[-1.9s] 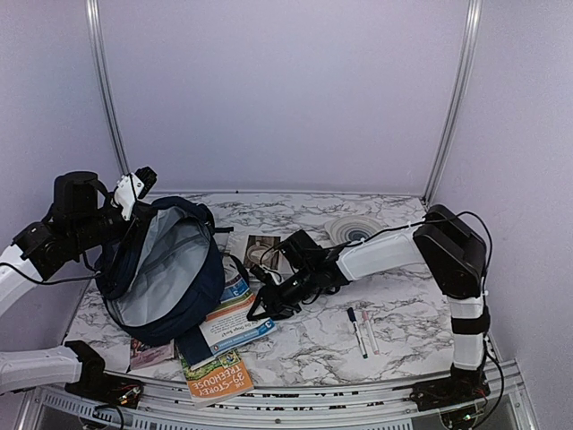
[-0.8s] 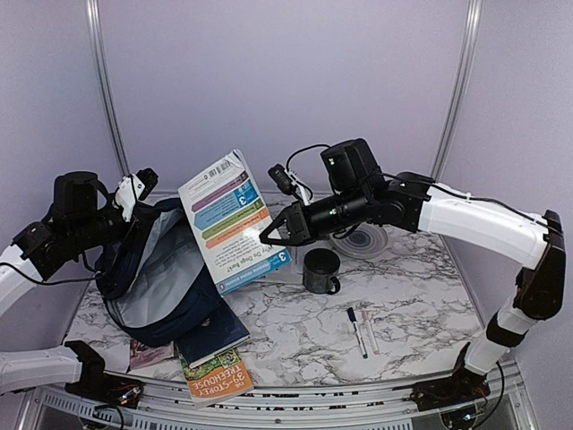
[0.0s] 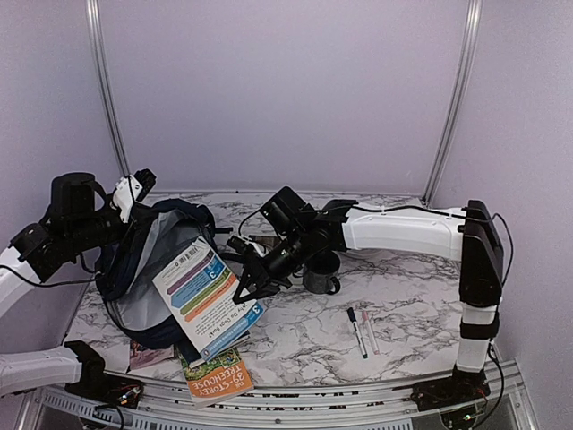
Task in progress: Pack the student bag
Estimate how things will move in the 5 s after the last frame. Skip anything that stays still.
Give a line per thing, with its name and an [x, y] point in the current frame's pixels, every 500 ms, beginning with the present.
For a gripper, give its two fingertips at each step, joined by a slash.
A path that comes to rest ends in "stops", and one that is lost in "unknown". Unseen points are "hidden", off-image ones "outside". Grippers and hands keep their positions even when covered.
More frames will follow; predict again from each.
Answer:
white book with colored stripes: [209, 299] [179, 266] [173, 255] [171, 260] [171, 262] [171, 262] [170, 262] [170, 265] [170, 265] [170, 265] [172, 258]
navy book with crest: [205, 328] [205, 328] [205, 328] [205, 328] [205, 328] [205, 328] [206, 329] [248, 304] [279, 267] [193, 298] [174, 277]
pink Shakespeare book: [152, 336] [152, 336] [152, 336] [151, 336] [150, 336] [150, 336] [148, 336] [148, 336] [148, 336] [148, 336] [141, 330]
robot's right gripper: [236, 301]/[236, 301] [199, 265]/[200, 266] [188, 243]/[198, 249] [216, 246]/[234, 247] [236, 323]/[255, 327] [226, 328]/[240, 334] [226, 328]/[229, 331] [272, 309]/[276, 312] [308, 275]/[313, 278] [208, 304]/[212, 306] [189, 268]/[194, 273]

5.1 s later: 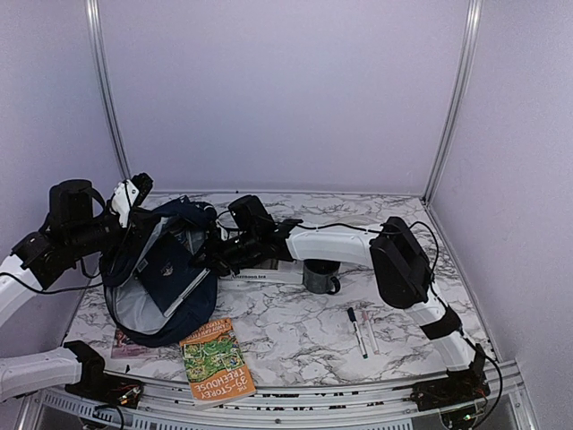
navy blue backpack: [161, 272] [163, 274] [163, 274] [163, 274] [163, 274] [163, 274] [164, 274] [166, 270] [167, 267] [171, 266] [174, 268]
navy book with crest: [173, 272] [175, 283] [175, 283] [175, 283] [174, 283] [167, 280] [160, 275] [164, 273] [169, 271] [173, 272] [174, 273]
orange Treehouse book: [216, 362] [216, 362] [216, 362] [216, 362] [216, 362] [216, 362] [217, 362] [221, 361] [225, 360] stops
robot's right gripper: [190, 265]/[197, 270] [191, 239]/[208, 238] [196, 294]/[209, 277] [201, 301]/[210, 278] [203, 303]/[212, 273] [193, 299]/[204, 276] [180, 291]/[193, 267] [156, 348]/[159, 315] [196, 332]/[196, 330] [217, 324]/[223, 296] [216, 416]/[217, 375]

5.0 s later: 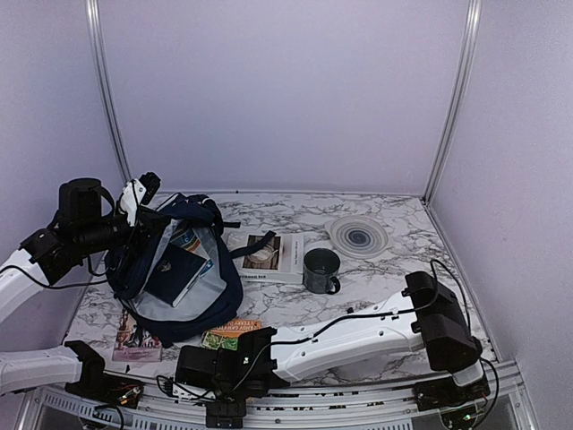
orange Treehouse book: [227, 358] [236, 349] [242, 345] [248, 341] [251, 339] [253, 338] [251, 329] [249, 310] [247, 311] [249, 319] [270, 304]
robot's left gripper: [168, 218]/[168, 219] [168, 219]/[168, 219] [168, 219]/[168, 219] [171, 203]/[182, 217] [226, 317]/[223, 351] [235, 335]/[225, 365] [241, 347]/[240, 350] [237, 319]/[238, 327] [229, 312]/[230, 321] [231, 324]/[231, 333] [229, 313]/[225, 351]
robot's right gripper: [215, 419]/[216, 376] [255, 383]/[258, 366] [314, 355]/[325, 332] [275, 348]/[296, 333] [280, 339]/[300, 335] [269, 343]/[288, 341] [264, 340]/[280, 342] [273, 277]/[289, 281] [283, 351]/[276, 288] [267, 333]/[254, 293] [275, 325]/[273, 314]

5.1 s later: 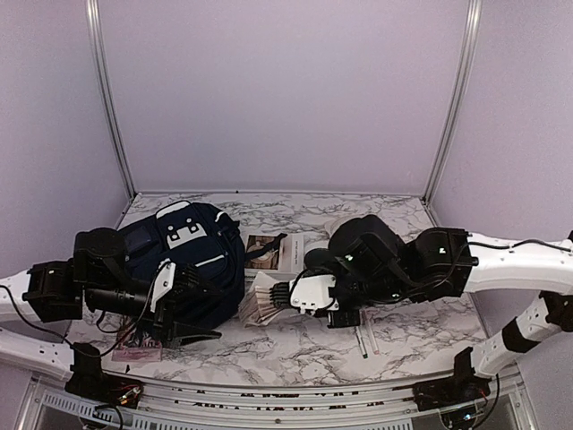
navy blue backpack: [176, 271] [176, 271] [176, 271] [176, 271] [185, 277] [189, 279] [189, 280] [189, 280] [190, 280] [201, 274] [214, 267]
orange Treehouse book: [278, 297] [316, 235] [297, 248] [289, 255] [229, 267] [196, 270] [194, 262] [197, 265] [200, 267] hidden hidden
white Afternoon Tea book: [264, 257] [264, 257] [264, 257] [264, 257] [264, 257] [266, 256] hidden hidden hidden hidden [286, 233]
robot's left gripper: [222, 293]/[221, 334] [207, 294]/[216, 311] [198, 293]/[207, 307] [201, 294]/[201, 294] [182, 239]/[182, 241] [176, 221]/[176, 223] [175, 219]/[176, 220] [175, 220]/[176, 221] [178, 223]/[179, 224] [184, 233]/[191, 238] [184, 271]/[210, 281]
robot's right gripper: [299, 309]/[299, 299] [339, 254]/[343, 246] [318, 267]/[322, 259] [313, 270]/[316, 262] [278, 279]/[280, 269] [215, 282]/[213, 274] [219, 276]/[205, 244] [210, 297]/[209, 243] [231, 285]/[257, 269] [247, 283]/[250, 283] [273, 244]/[273, 244]

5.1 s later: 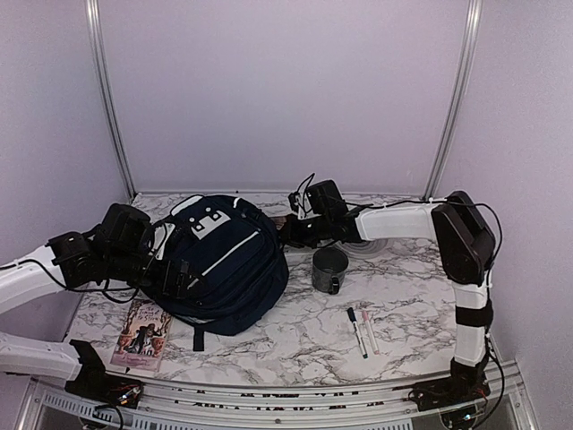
pink Shakespeare book: [143, 335] [143, 335] [143, 335] [143, 335] [146, 336] [164, 340] [178, 343] [183, 345] [185, 338] [204, 290] [230, 215]
robot's left gripper: [179, 275]/[206, 283] [139, 298]/[169, 287] [124, 319]/[150, 298] [120, 324]/[142, 298] [121, 324]/[143, 299] [138, 337]/[159, 313] [156, 354]/[178, 333] [162, 357]/[179, 341] [162, 357]/[177, 342] [140, 289]/[150, 269] [201, 254]/[203, 257]
robot's right gripper: [277, 237]/[277, 237] [282, 215]/[292, 218] [237, 251]/[251, 247] [213, 296]/[227, 288] [214, 291]/[229, 283] [195, 307]/[209, 303] [203, 339]/[219, 338] [208, 356]/[224, 354] [203, 359]/[204, 359] [225, 322]/[226, 321] [256, 253]/[257, 252]

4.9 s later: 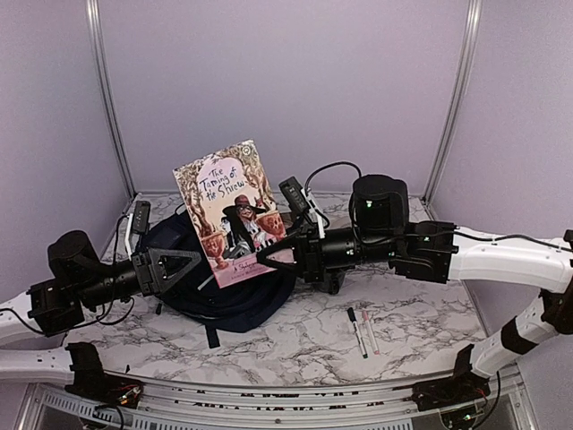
pink Shakespeare book: [233, 215] [218, 217] [196, 226] [196, 235] [200, 230] [192, 210] [176, 184] [216, 175] [256, 165] [313, 174] [329, 196]
robot's left gripper: [195, 257]/[199, 257] [211, 236]/[212, 237] [186, 249]/[186, 250] [198, 262]/[198, 263] [199, 255]/[199, 256] [184, 222]/[184, 222] [173, 208]/[173, 209] [179, 217]/[179, 218] [186, 223]/[185, 224] [224, 256]/[244, 272] [236, 268]/[258, 293]
robot's right gripper: [258, 257]/[259, 256] [243, 262]/[243, 260] [271, 258]/[268, 237] [235, 280]/[215, 256] [238, 253]/[238, 252] [223, 259]/[229, 240] [216, 244]/[220, 234] [215, 241]/[220, 229] [221, 229]/[221, 228] [339, 198]/[340, 198] [334, 227]/[335, 227]

